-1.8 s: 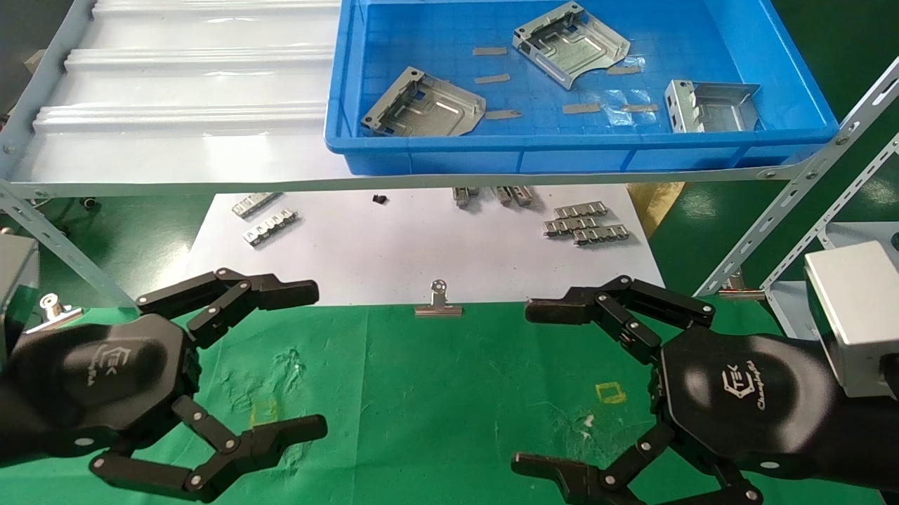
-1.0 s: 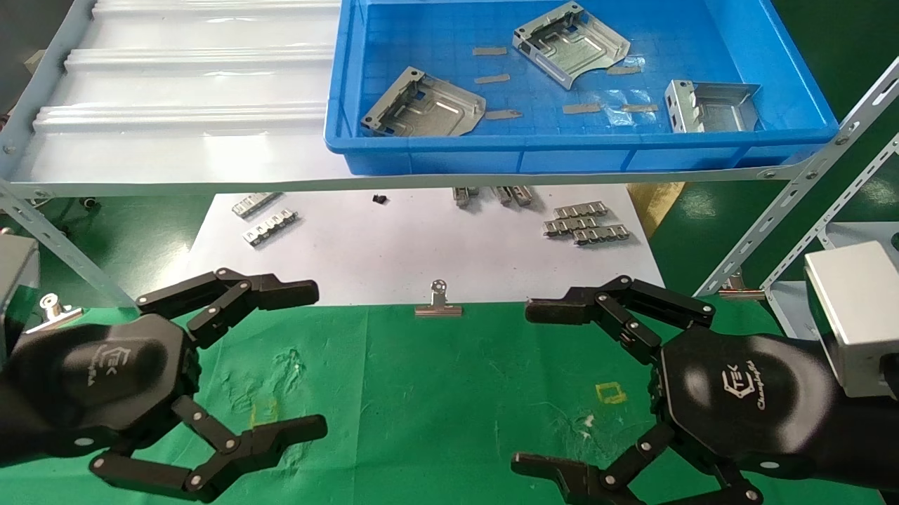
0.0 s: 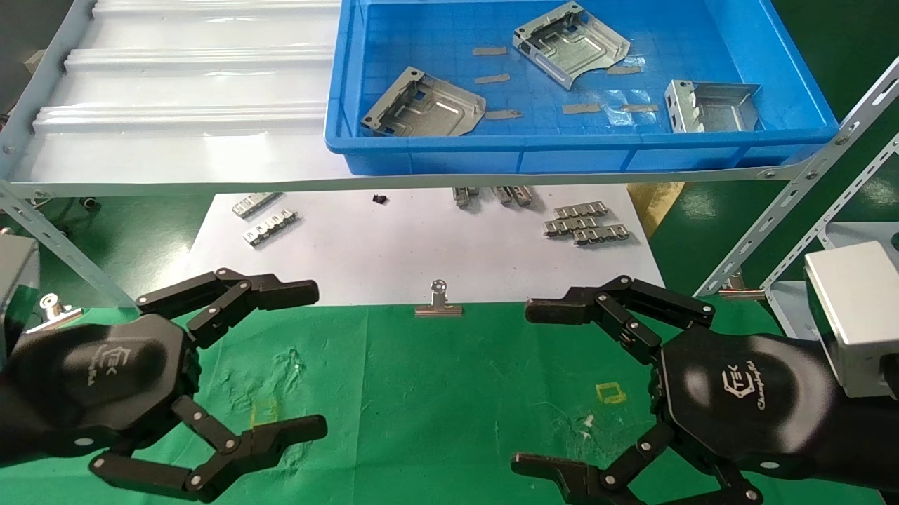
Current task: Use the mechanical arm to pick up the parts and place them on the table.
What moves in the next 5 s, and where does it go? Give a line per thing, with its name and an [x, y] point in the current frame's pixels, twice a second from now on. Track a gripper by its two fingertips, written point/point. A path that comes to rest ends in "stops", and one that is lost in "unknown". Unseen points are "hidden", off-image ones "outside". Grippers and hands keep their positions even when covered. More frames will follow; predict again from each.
robot's left gripper: [325, 441]/[329, 307] [325, 441]/[329, 307] [325, 441]/[329, 307] [325, 441]/[329, 307] [325, 441]/[329, 307] [326, 439]/[330, 308] [336, 424]/[338, 317] [349, 393]/[349, 340] [353, 372]/[353, 359] stops
robot's right gripper: [530, 481]/[532, 352] [530, 481]/[532, 352] [530, 481]/[532, 352] [530, 481]/[532, 352] [530, 481]/[532, 352] [530, 481]/[532, 352] [530, 481]/[532, 352] [530, 481]/[532, 352] [514, 349]/[531, 254] [500, 88]/[542, 41] [503, 71]/[547, 33]

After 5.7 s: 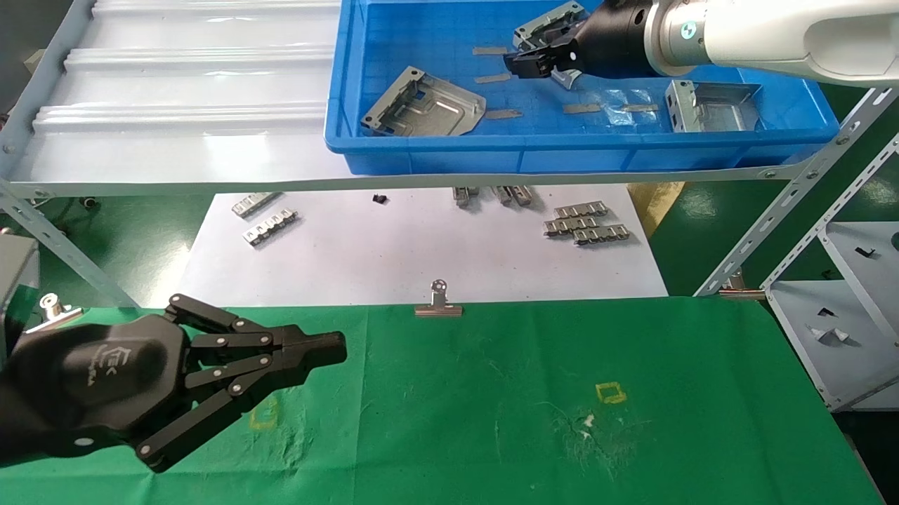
gray metal bracket: [570, 43] [570, 43] [560, 42] [515, 0] [539, 103] [555, 258] [587, 367] [612, 392] [623, 390] stops
robot's left gripper: [353, 368]/[353, 362] [353, 368]/[353, 362] [353, 368]/[353, 362] [353, 370]/[353, 360] [351, 386]/[351, 346] [340, 416]/[341, 323] [327, 437]/[331, 309] stops
robot's right gripper: [517, 78]/[550, 58] [530, 79]/[544, 71] [520, 61]/[523, 59] [503, 42]/[505, 39] [541, 151]/[542, 147] [569, 340]/[569, 335] [615, 437]/[614, 433] [637, 448]/[635, 444] [643, 444]/[642, 441] [618, 416]/[615, 404] [588, 400]/[583, 361]

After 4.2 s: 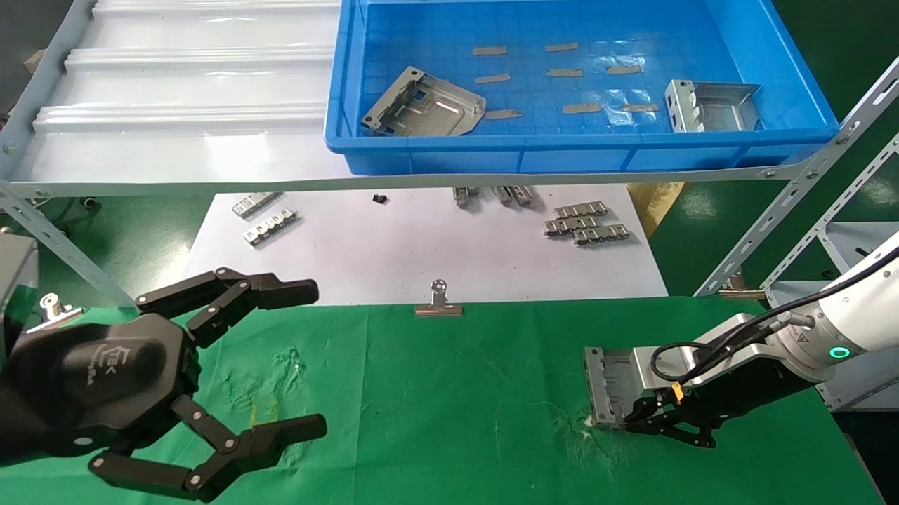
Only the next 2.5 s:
robot's right gripper: [641, 438]/[640, 433] [598, 401]/[594, 380] [581, 410]/[574, 360] [536, 430]/[532, 358] [509, 436]/[510, 352] [510, 447]/[514, 346]

